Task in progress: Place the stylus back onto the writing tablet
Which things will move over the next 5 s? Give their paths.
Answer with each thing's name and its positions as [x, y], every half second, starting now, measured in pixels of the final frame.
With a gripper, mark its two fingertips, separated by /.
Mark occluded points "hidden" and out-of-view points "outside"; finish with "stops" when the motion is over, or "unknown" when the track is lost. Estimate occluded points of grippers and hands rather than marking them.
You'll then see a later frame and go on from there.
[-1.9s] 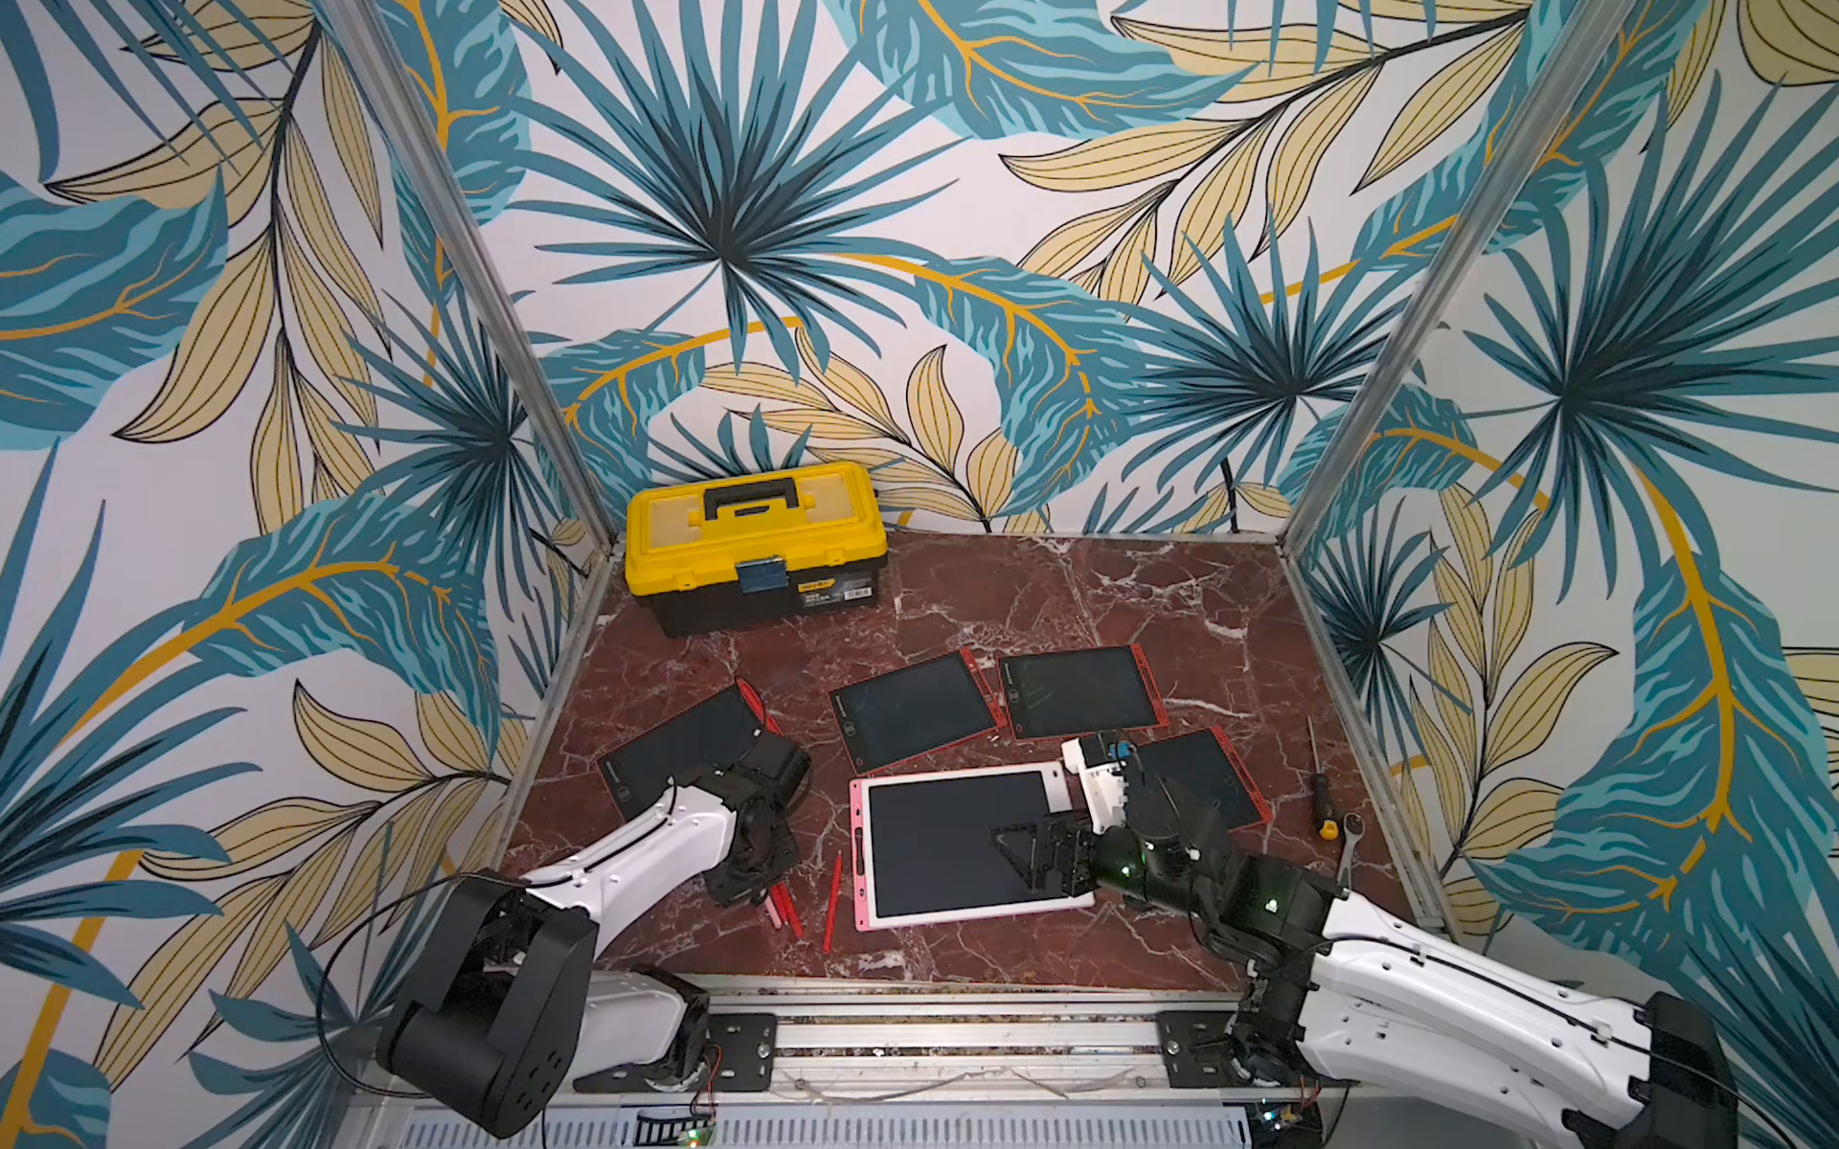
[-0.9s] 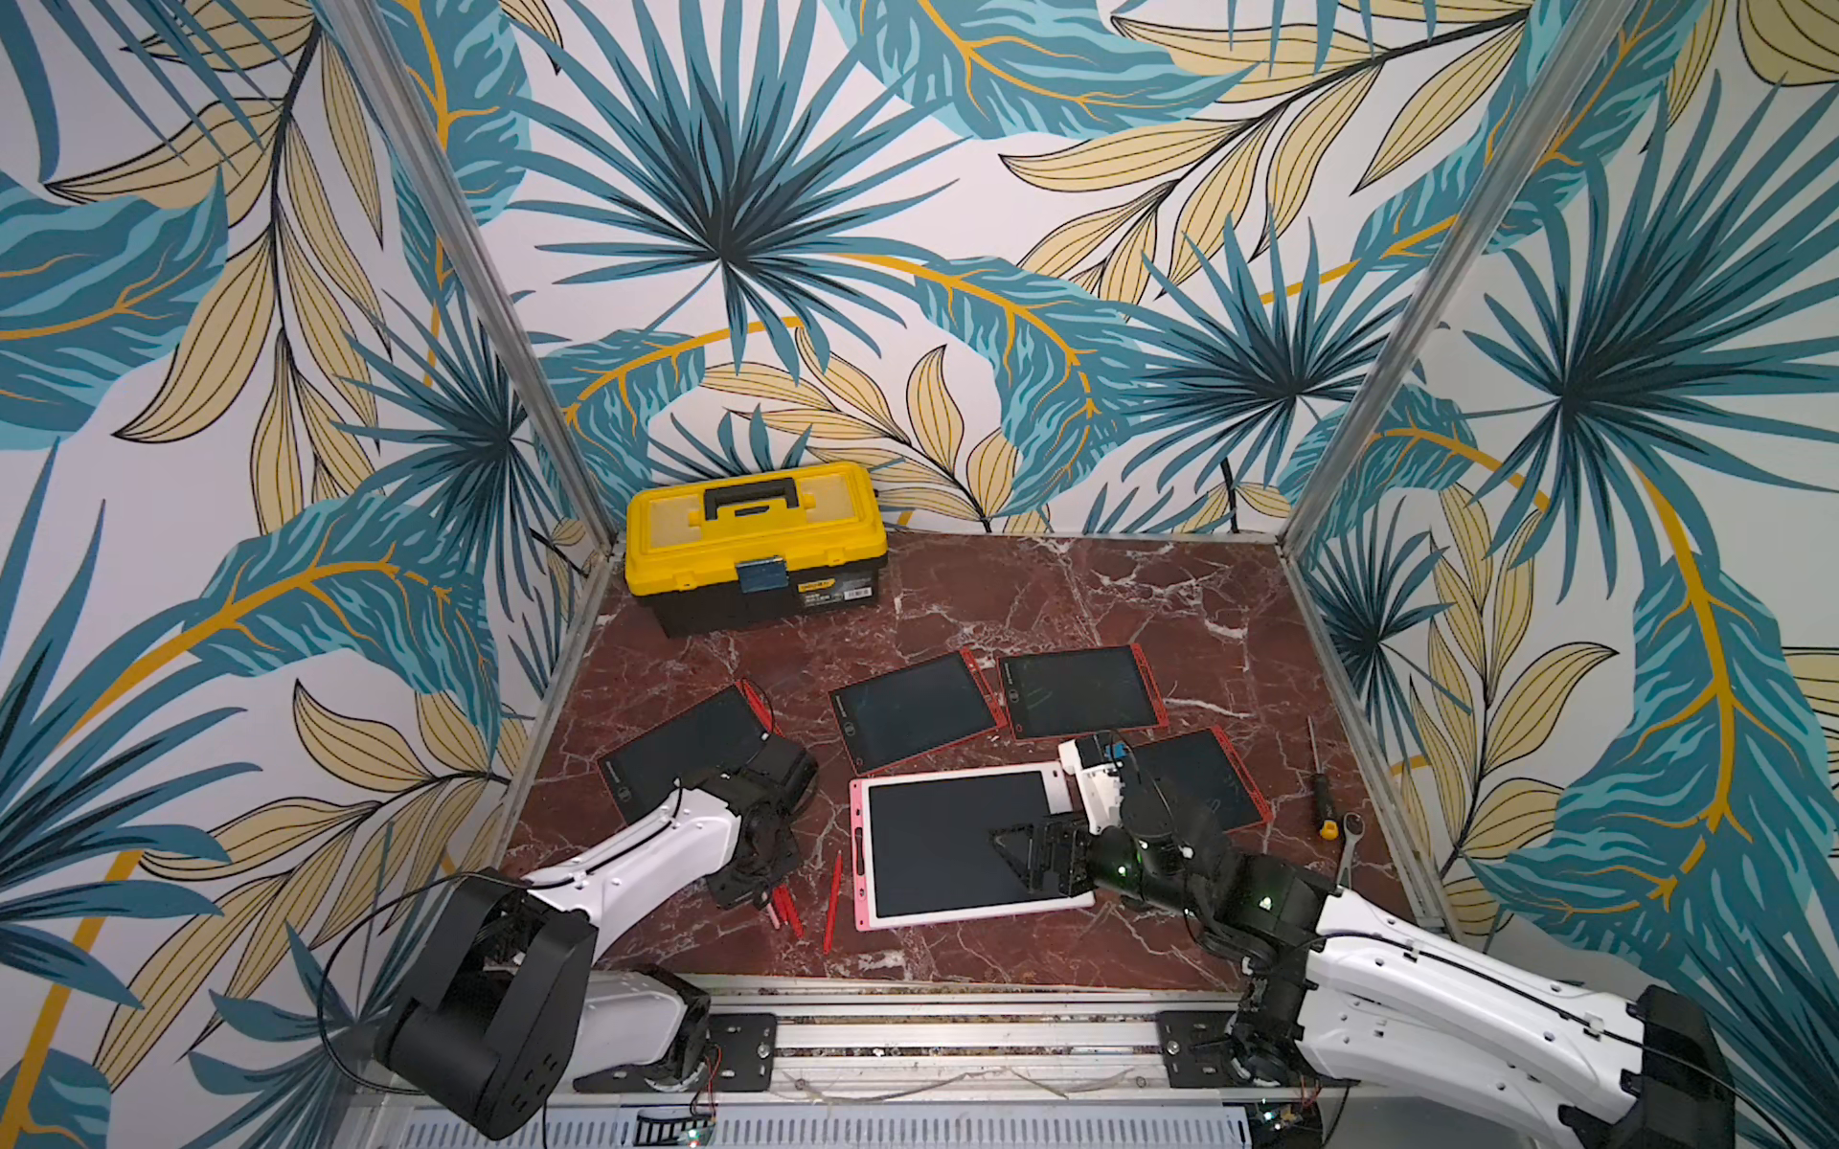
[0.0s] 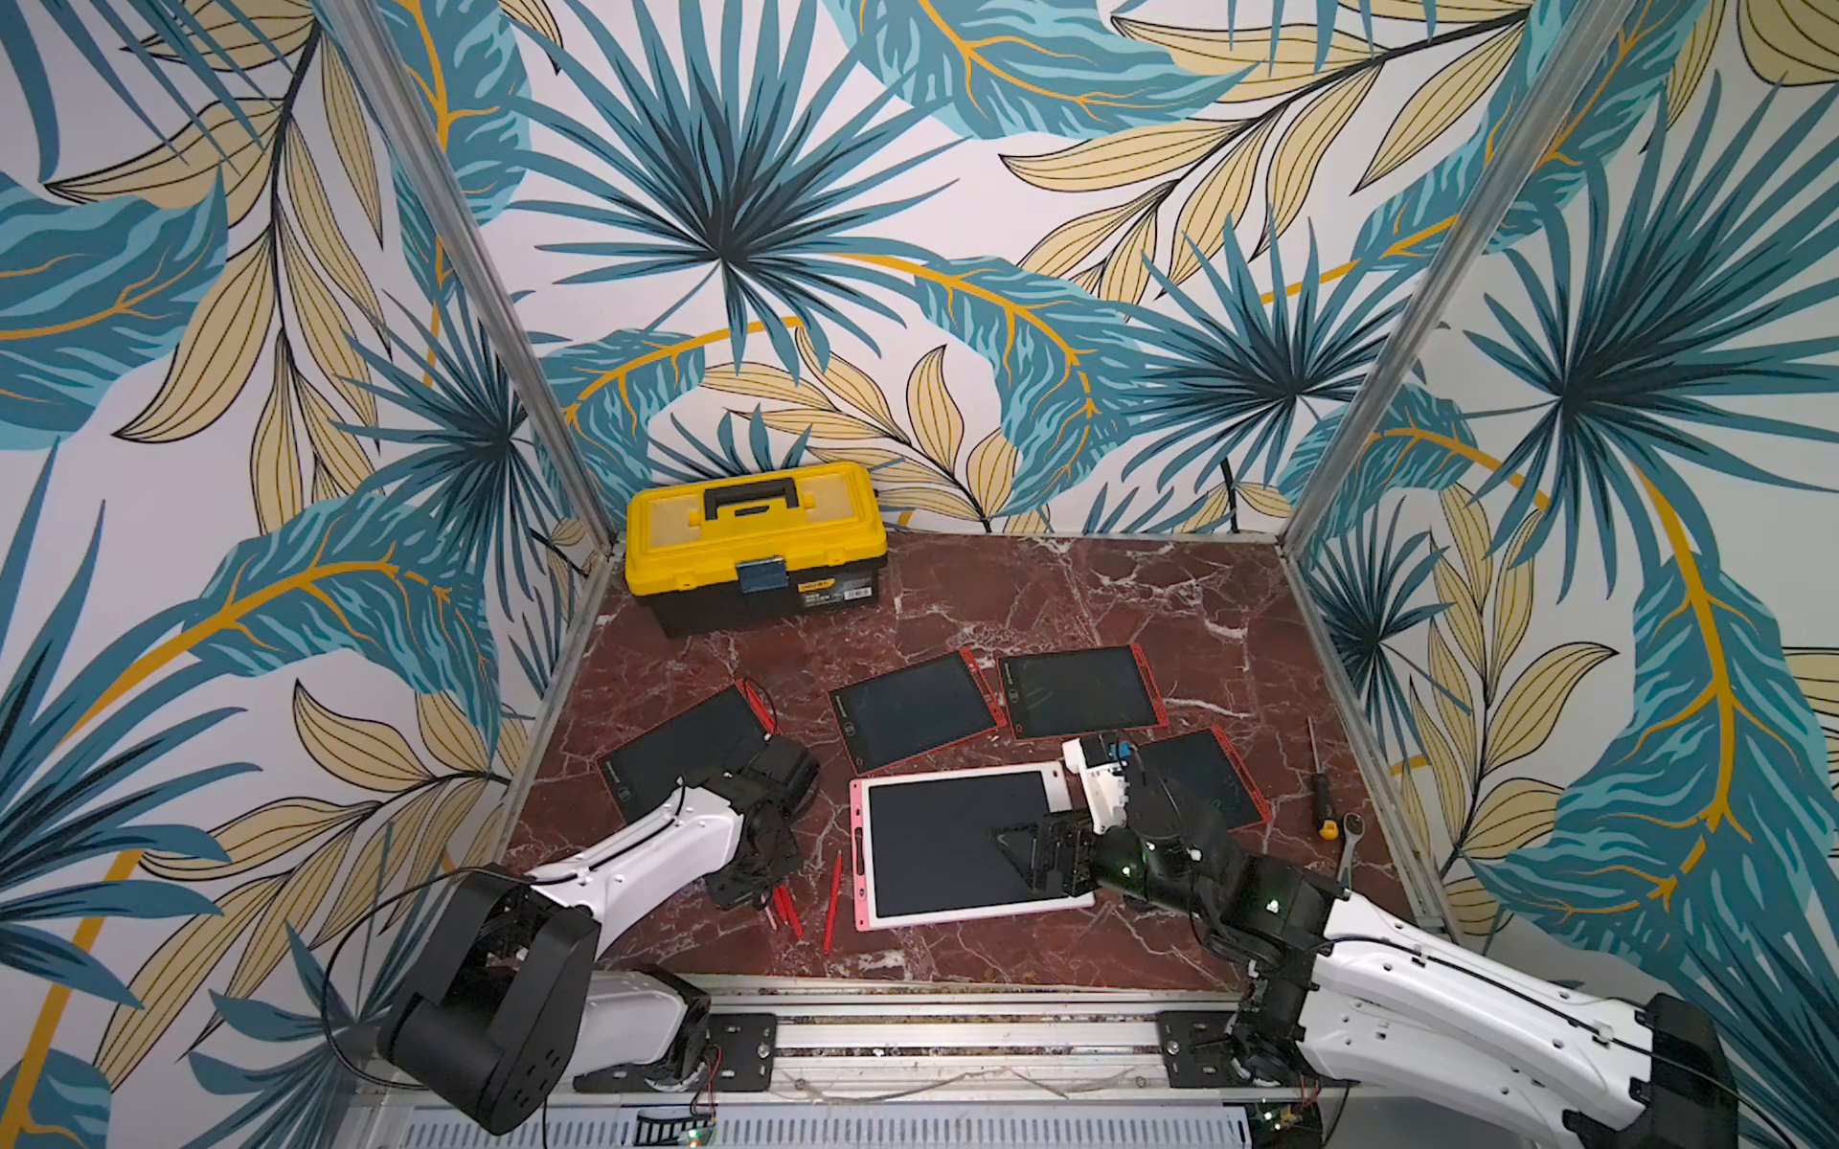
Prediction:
pink stylus: [767, 902] [767, 902] [767, 902] [765, 902] [761, 892] [783, 861] [819, 849] [848, 854] [860, 859] stops
left gripper: [727, 905]/[770, 888] [727, 905]/[770, 888] [727, 905]/[770, 888] [727, 905]/[770, 888] [725, 893]/[768, 877] [752, 857]/[791, 845] [792, 840]/[829, 832] [821, 846]/[859, 840] [830, 851]/[871, 846] stops
right gripper: [994, 836]/[1034, 888] [996, 834]/[1037, 888] [997, 833]/[1037, 888] [1004, 833]/[1042, 888] [1015, 833]/[1055, 889] [1027, 831]/[1067, 890] [1031, 832]/[1072, 890] stops

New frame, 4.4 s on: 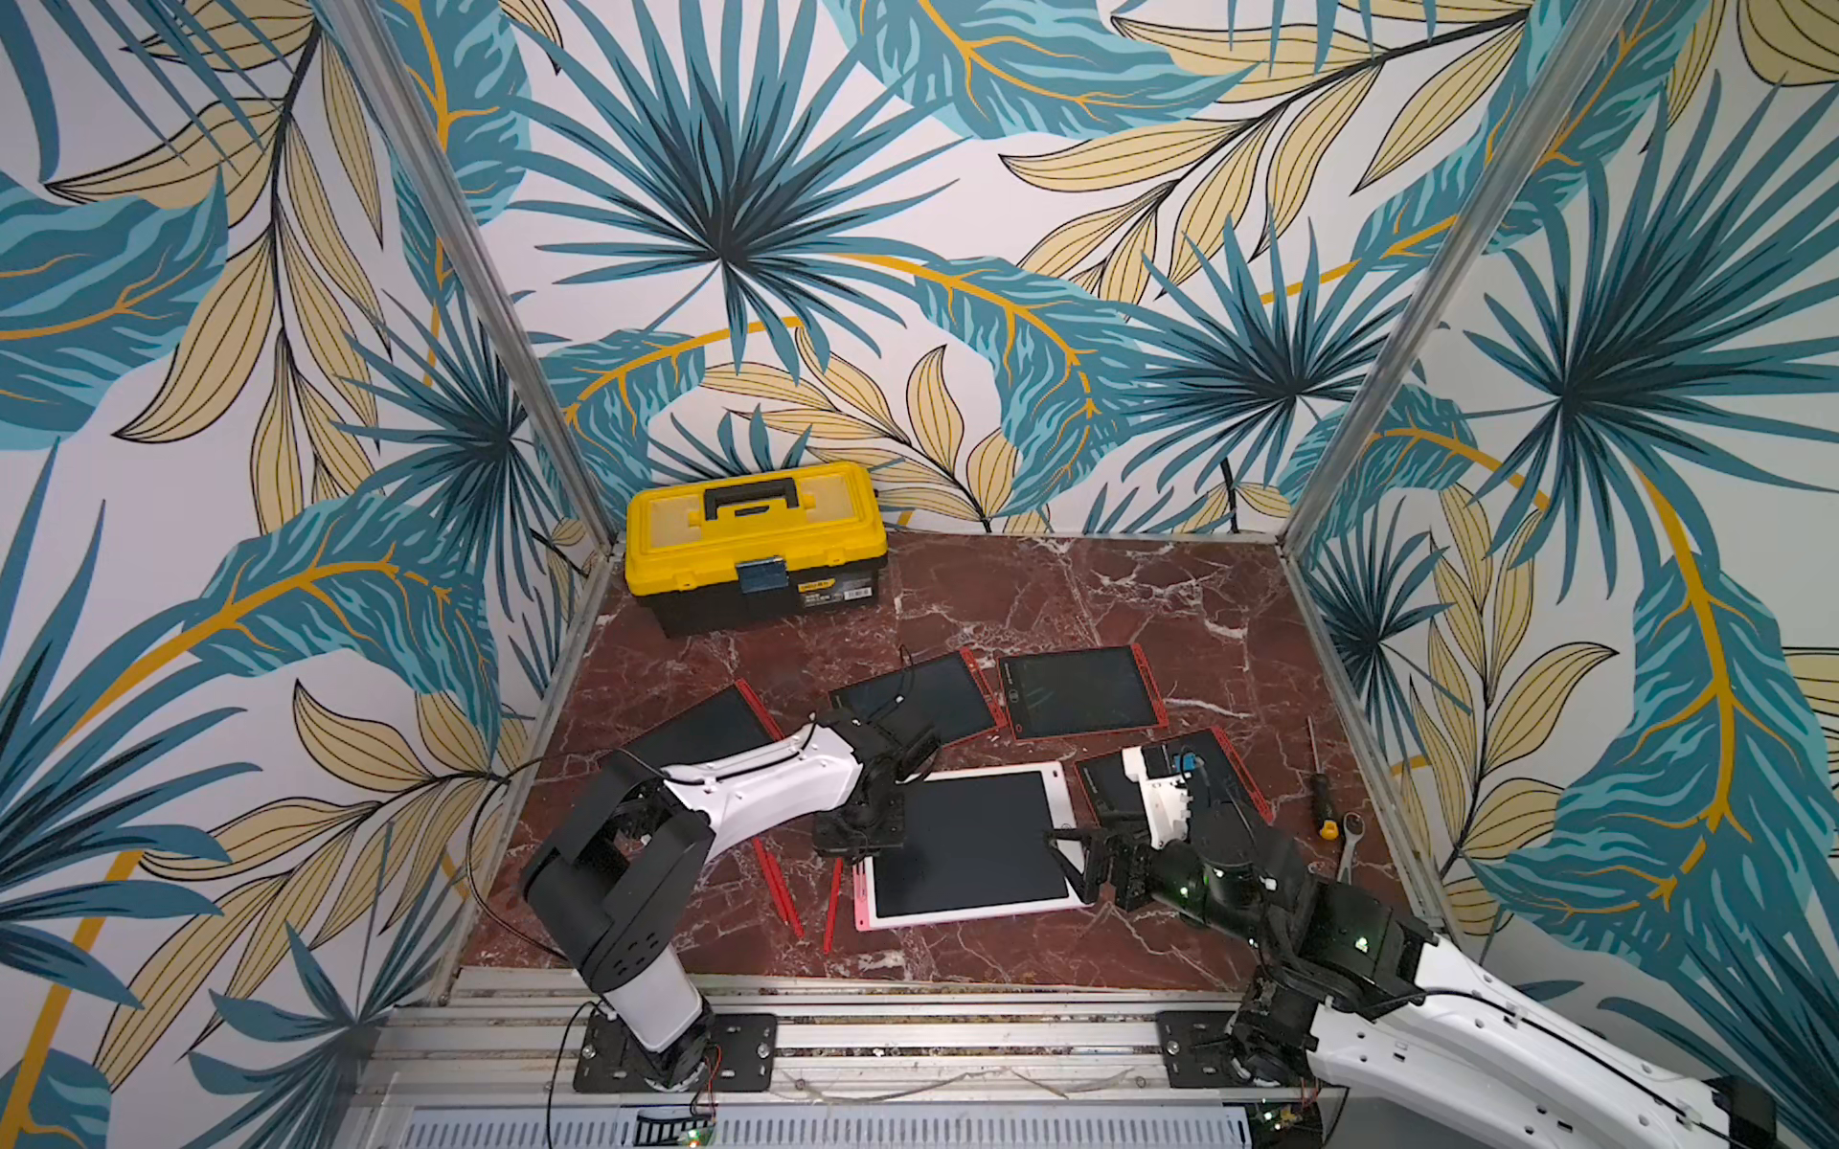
left gripper: [830, 856]/[871, 850] [830, 856]/[871, 850] [830, 856]/[871, 850] [830, 856]/[871, 850] [821, 844]/[866, 838] [824, 810]/[864, 800] [846, 758]/[864, 730] [861, 731]/[862, 684] stops
right gripper: [1049, 836]/[1086, 896] [1046, 837]/[1083, 897] [1043, 838]/[1080, 898] [1039, 839]/[1076, 899] [1024, 840]/[1061, 895] [992, 839]/[1028, 888] [942, 834]/[973, 881] [897, 833]/[921, 880] [872, 833]/[897, 880] [860, 834]/[884, 880] [853, 845]/[874, 890]

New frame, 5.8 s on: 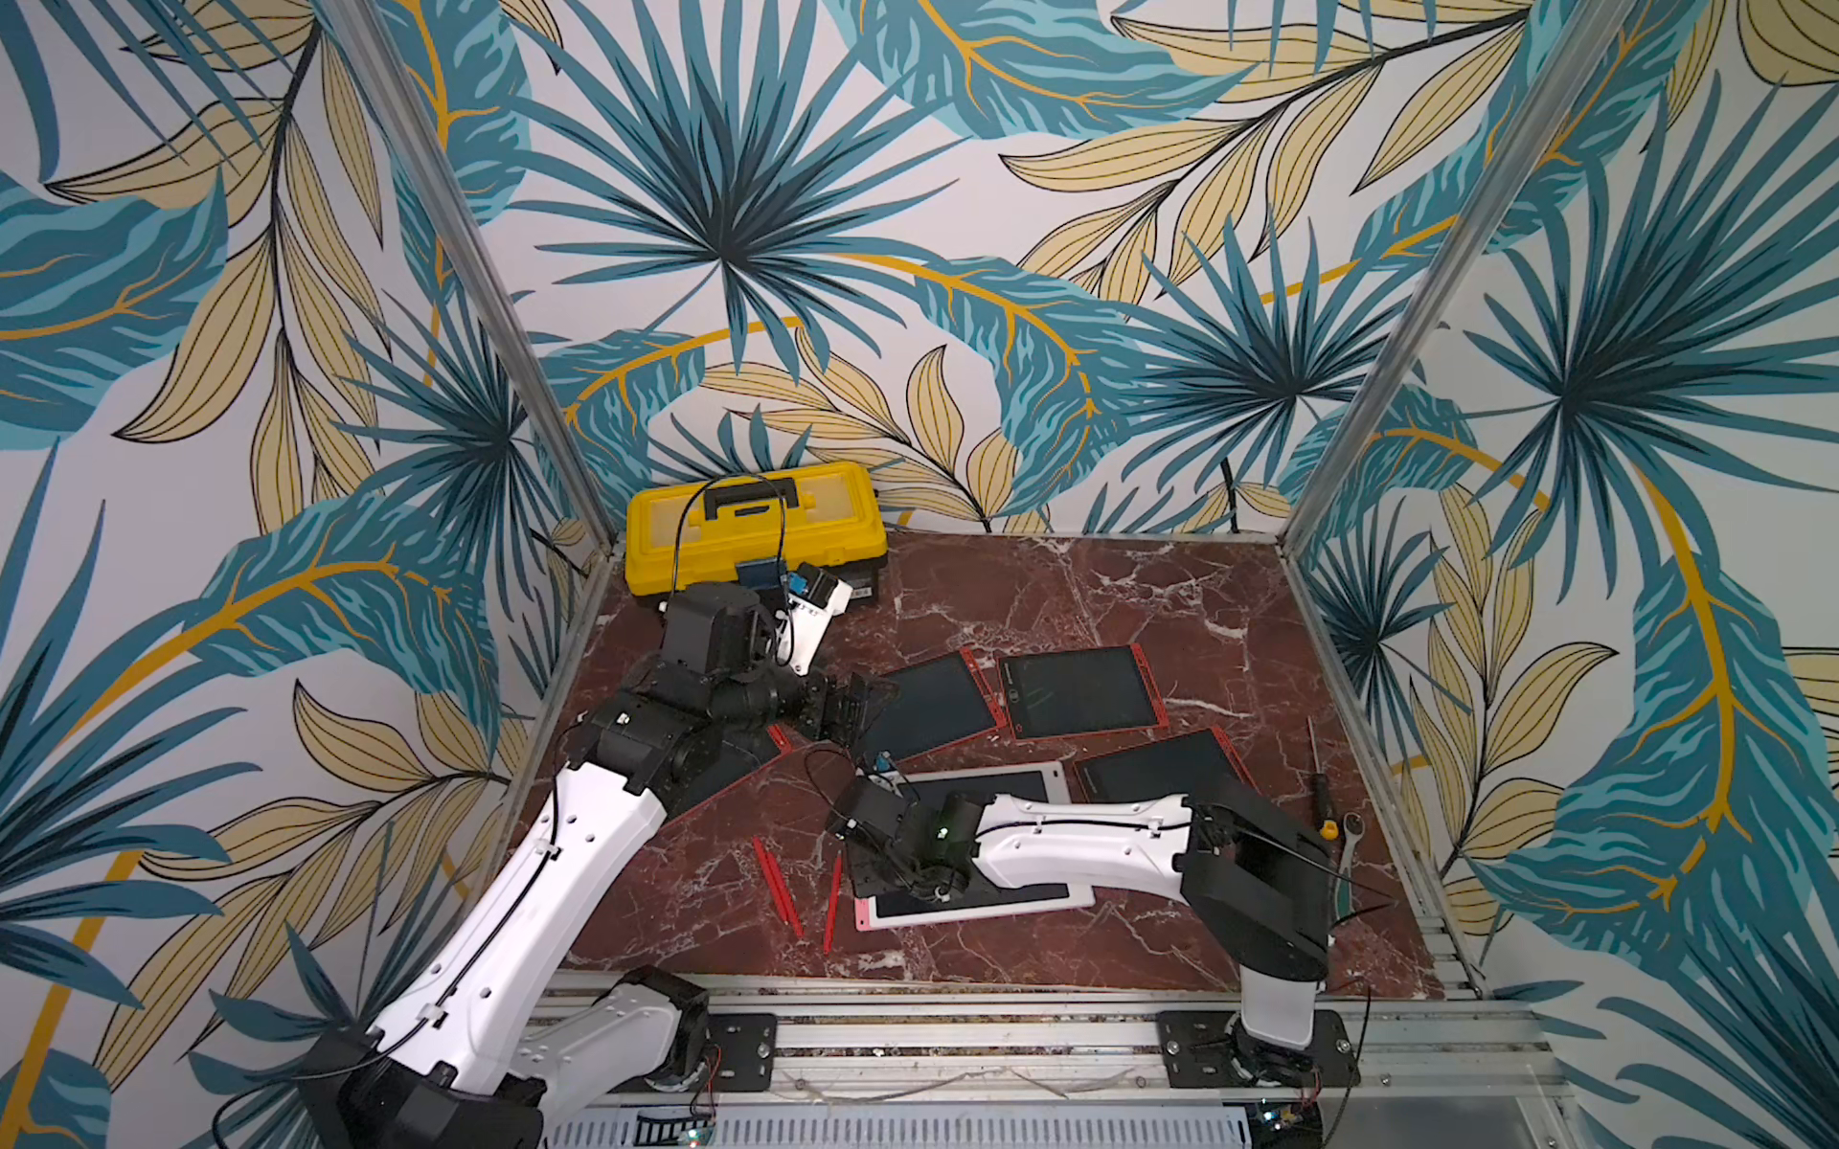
left gripper: [859, 735]/[865, 687] [879, 692]/[888, 643] stops
right gripper: [851, 847]/[868, 890] [848, 845]/[862, 882] [846, 845]/[860, 880] [843, 844]/[857, 878] [840, 843]/[855, 876] [837, 842]/[852, 874] [844, 845]/[857, 876] [856, 850]/[868, 882] [855, 867]/[869, 901] [853, 888]/[867, 919] [852, 905]/[864, 931]

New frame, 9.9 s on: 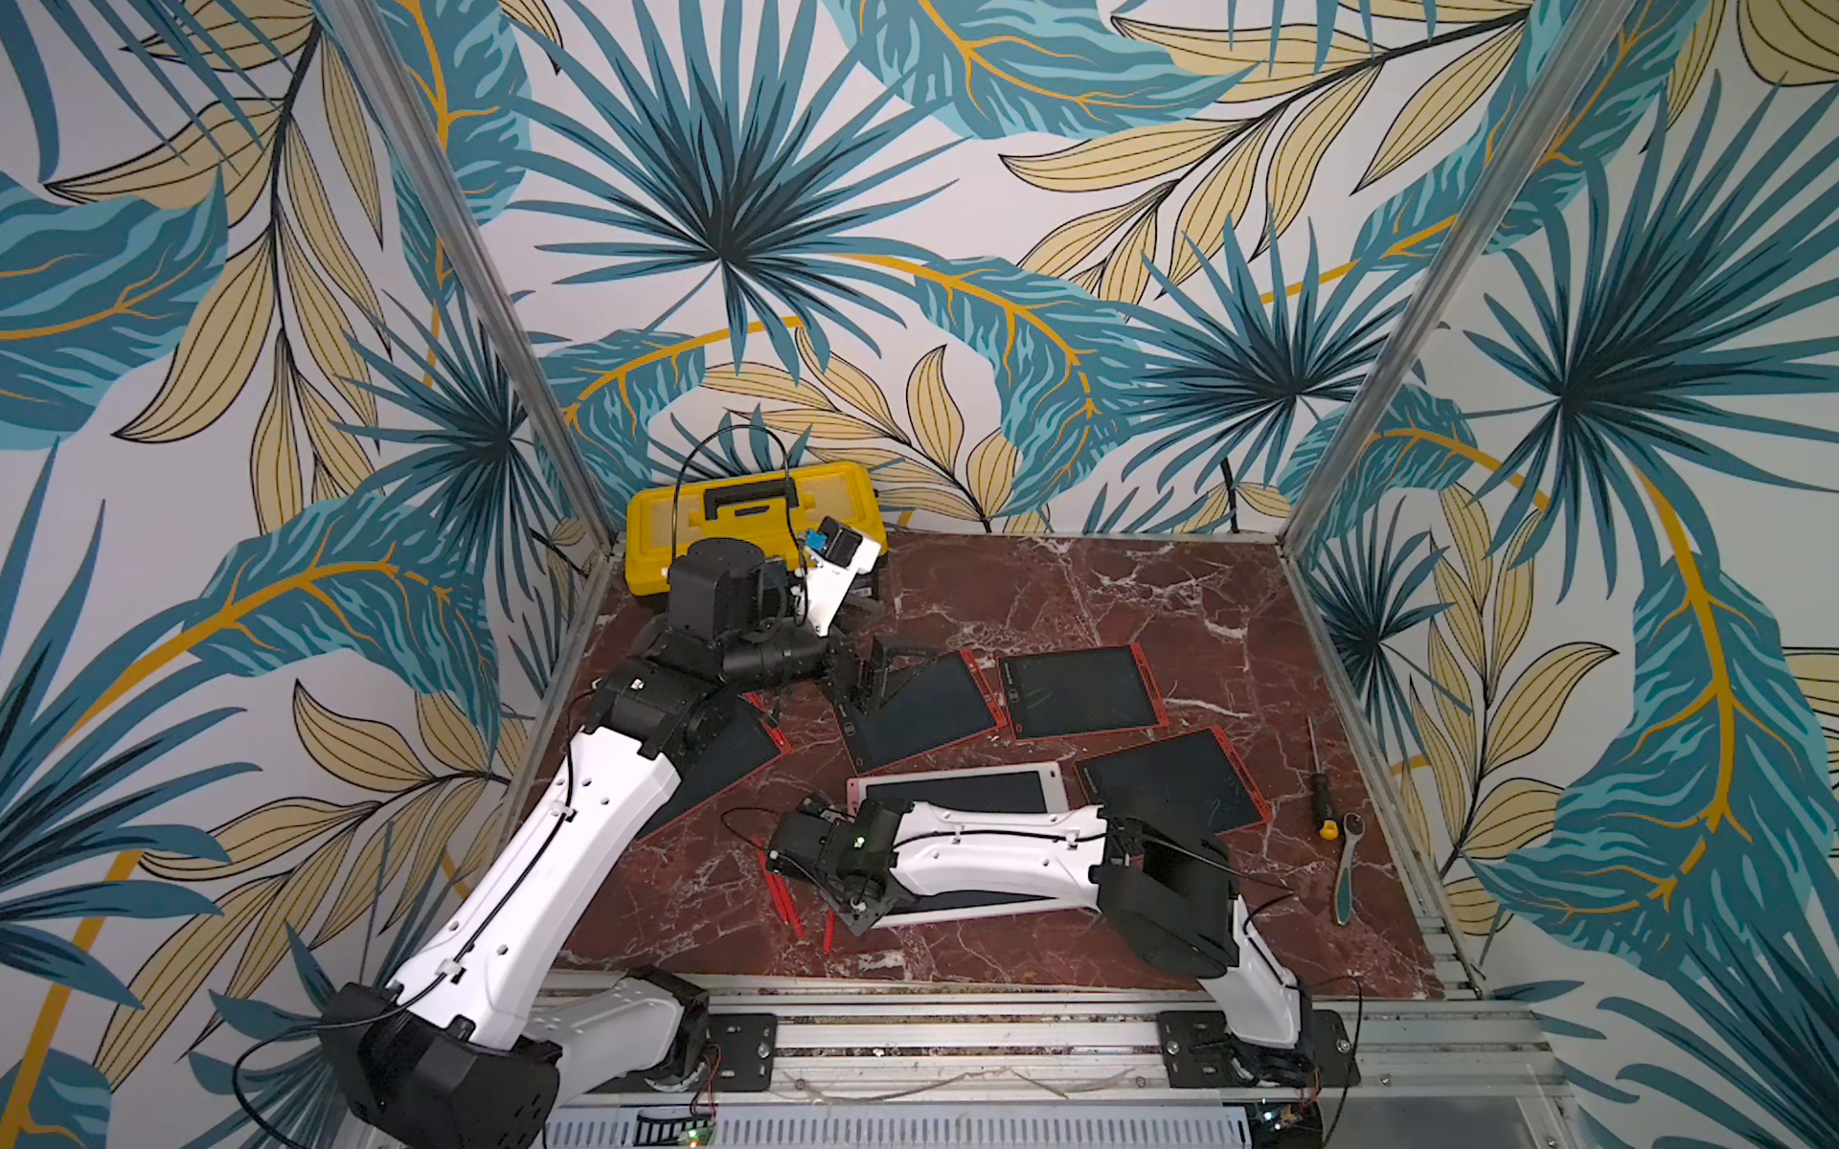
left gripper: [874, 695]/[882, 646] [874, 695]/[882, 646] [874, 695]/[882, 646] [881, 696]/[889, 646] [888, 697]/[896, 646] [897, 701]/[905, 649] [901, 708]/[909, 659] stops
right gripper: [848, 905]/[859, 931] [848, 905]/[859, 931] [859, 893]/[871, 922] [853, 881]/[865, 910] [847, 869]/[860, 897] [842, 856]/[856, 888] stops

